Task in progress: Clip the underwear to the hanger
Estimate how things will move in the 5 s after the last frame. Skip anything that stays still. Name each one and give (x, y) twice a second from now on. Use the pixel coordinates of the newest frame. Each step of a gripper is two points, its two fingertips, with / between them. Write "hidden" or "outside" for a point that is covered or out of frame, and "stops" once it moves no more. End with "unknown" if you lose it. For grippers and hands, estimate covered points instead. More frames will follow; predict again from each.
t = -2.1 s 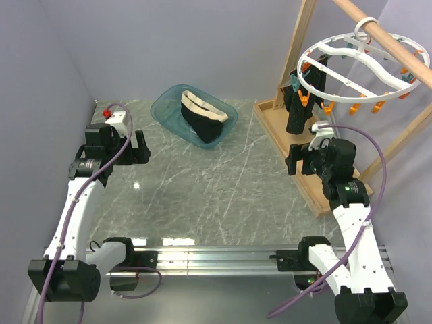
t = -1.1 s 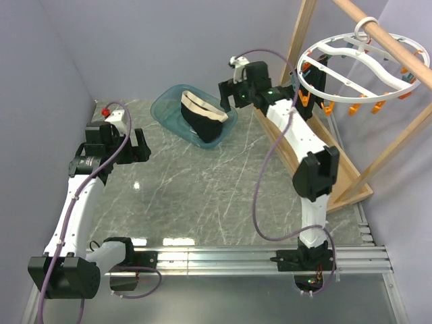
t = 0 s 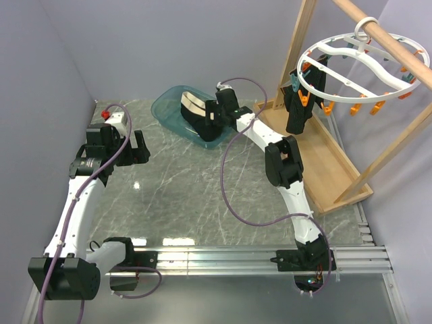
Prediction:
black underwear with beige waistband: (203, 117) (203, 117) (204, 117) (208, 117) (213, 115) (217, 112) (222, 140) (222, 181) (213, 187) (209, 190) (207, 187)
robot's left gripper: (126, 155)/(149, 153) (126, 156)/(149, 153) (126, 157)/(149, 155) (126, 158)/(149, 156) (126, 158)/(149, 155) (129, 156)/(152, 154) (136, 148)/(157, 149) (145, 150)/(164, 158) (152, 160)/(168, 167) (174, 180)/(185, 184) (185, 176)/(191, 177)
robot's right gripper: (208, 121)/(225, 120) (206, 120)/(221, 122) (207, 124)/(217, 127) (215, 127)/(215, 127) (209, 105)/(209, 105) (214, 86)/(214, 86) (230, 119)/(230, 119) (207, 169)/(207, 169) (198, 166)/(207, 162) (244, 168)/(252, 169) (252, 165)/(260, 166)

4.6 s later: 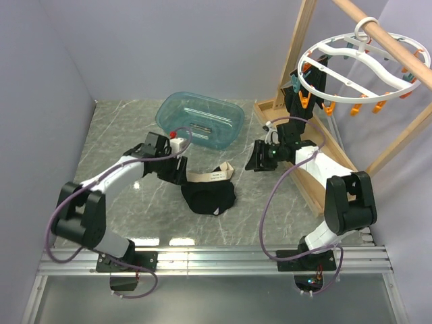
black underwear with beige waistband: (209, 190) (207, 186) (205, 181) (203, 186) (196, 202) (187, 203) (187, 202) (185, 202) (185, 198) (196, 183) (210, 181)
robot's left gripper: (176, 179)/(187, 183) (186, 175)/(191, 176) (194, 156)/(194, 156) (206, 162)/(206, 162) (186, 170)/(186, 170) (167, 171)/(167, 171) (167, 170)/(167, 170) (166, 169)/(166, 169) (165, 168)/(165, 168) (166, 154)/(166, 154) (174, 170)/(174, 170)
robot's right gripper: (246, 168)/(253, 170) (253, 165)/(261, 166) (255, 163)/(264, 164) (261, 156)/(270, 154) (260, 161)/(266, 159) (238, 177)/(243, 177) (216, 185)/(222, 184) (216, 190)/(222, 189) (218, 192)/(218, 192) (234, 155)/(234, 155) (258, 172)/(258, 172)

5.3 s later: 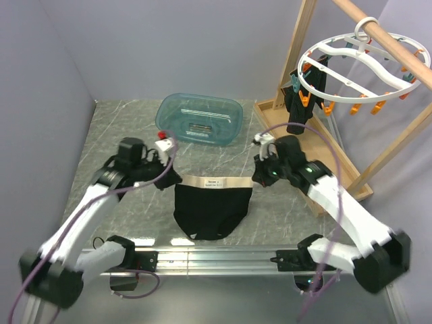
white round clip hanger: (364, 69) (364, 69) (364, 69) (364, 69) (364, 69) (364, 69) (364, 69) (364, 69) (362, 69) (362, 68) (357, 61)
dark pinstriped underwear: (304, 96) (304, 96) (304, 96) (304, 96) (304, 96) (304, 96) (304, 96) (304, 96) (303, 95) (304, 93) (296, 85)
robot's left gripper: (182, 179)/(182, 180) (185, 175)/(186, 175) (180, 155)/(195, 168) (171, 130)/(189, 144) (192, 129)/(209, 141) (216, 126)/(231, 144) (231, 131)/(245, 151) (233, 131)/(247, 149) (233, 130)/(248, 147) (249, 121)/(259, 137) (282, 110)/(287, 122)
robot's right gripper: (253, 178)/(253, 178) (254, 177)/(254, 177) (253, 165)/(267, 159) (283, 169)/(306, 158) (292, 157)/(312, 153) (294, 125)/(312, 122) (292, 110)/(311, 108) (292, 100)/(312, 100) (297, 93)/(306, 93) (298, 92)/(304, 93) (302, 95)/(307, 96)

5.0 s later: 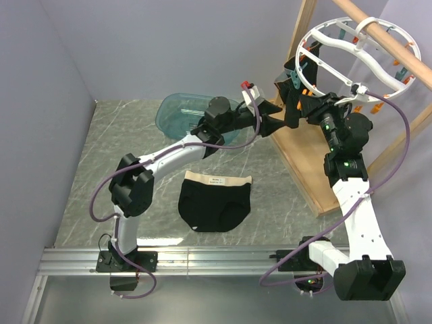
black underwear with beige waistband: (215, 200) (215, 200) (215, 200) (215, 200) (215, 200) (215, 200) (215, 200) (215, 200) (215, 199) (217, 193) (239, 170)
white round clip hanger: (358, 61) (352, 59) (352, 59) (351, 58) (350, 56) (350, 55) stops
dark pinstriped underwear: (296, 85) (294, 83) (294, 83) (293, 83) (292, 81) (289, 79) stops
robot's left gripper: (282, 110)/(287, 122) (298, 103)/(303, 112) (305, 106)/(306, 108) (306, 107)/(307, 109) (304, 106)/(306, 109) (271, 114)/(282, 129) (203, 162)/(218, 165) (184, 179)/(198, 179) (188, 179)/(200, 179) (206, 172)/(206, 172) (243, 143)/(243, 143)

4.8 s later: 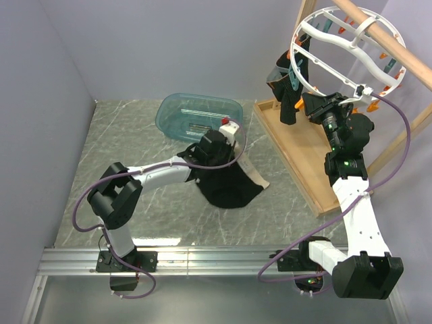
black underwear with beige waistband: (231, 180) (256, 150) (274, 139) (280, 141) (285, 142) (286, 141) (287, 143) (288, 144) (288, 141) (289, 138) (289, 136)
white round clip hanger: (348, 55) (343, 53) (340, 51) (339, 51) (339, 51) (340, 51) (340, 51) (340, 51) (342, 53) (344, 54) (354, 58)
dark pinstriped underwear: (289, 79) (286, 76) (285, 74) (284, 73) (285, 73) (286, 73) (286, 73) (286, 73) (288, 74) (289, 75) (301, 81)
robot's left gripper: (233, 153)/(233, 153) (257, 126)/(257, 126) (274, 118)/(274, 118) (284, 118)/(284, 118) (286, 120)/(286, 120) (289, 121)/(289, 121) (290, 123)/(290, 123) (290, 122)/(290, 122) (293, 117)/(293, 117) (294, 115)/(294, 115) (294, 112)/(294, 112)
robot's right gripper: (305, 93)/(307, 94) (301, 93)/(302, 94) (299, 93)/(300, 93) (297, 93)/(299, 93) (298, 95)/(300, 95) (298, 95)/(300, 95) (298, 95)/(300, 96) (297, 96)/(300, 96) (296, 96)/(299, 96) (295, 96)/(299, 96) (286, 101)/(298, 101)

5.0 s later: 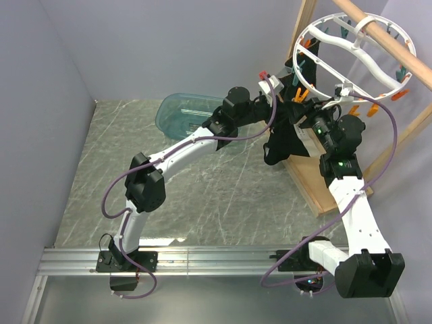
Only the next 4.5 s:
black underwear with beige waistband: (289, 136) (288, 136) (286, 133) (293, 132) (298, 131) stops
white round clip hanger: (354, 58) (360, 64) (365, 64) stops
dark pinstriped underwear: (301, 81) (307, 87) (316, 89) stops
robot's left gripper: (294, 112)/(294, 112) (294, 111)/(295, 113) (284, 112)/(291, 120) (272, 120)/(281, 130) (283, 129)/(292, 142) (308, 117)/(317, 129) (312, 117)/(321, 128) (316, 114)/(325, 127) (325, 109)/(335, 124) (330, 103)/(340, 115)
robot's right gripper: (286, 101)/(298, 101) (283, 114)/(298, 110) (288, 137)/(305, 130) (298, 151)/(316, 148) (313, 147)/(328, 150) (322, 141)/(338, 142) (335, 118)/(352, 118) (333, 110)/(345, 111) (332, 108)/(341, 109) (331, 109)/(339, 110)

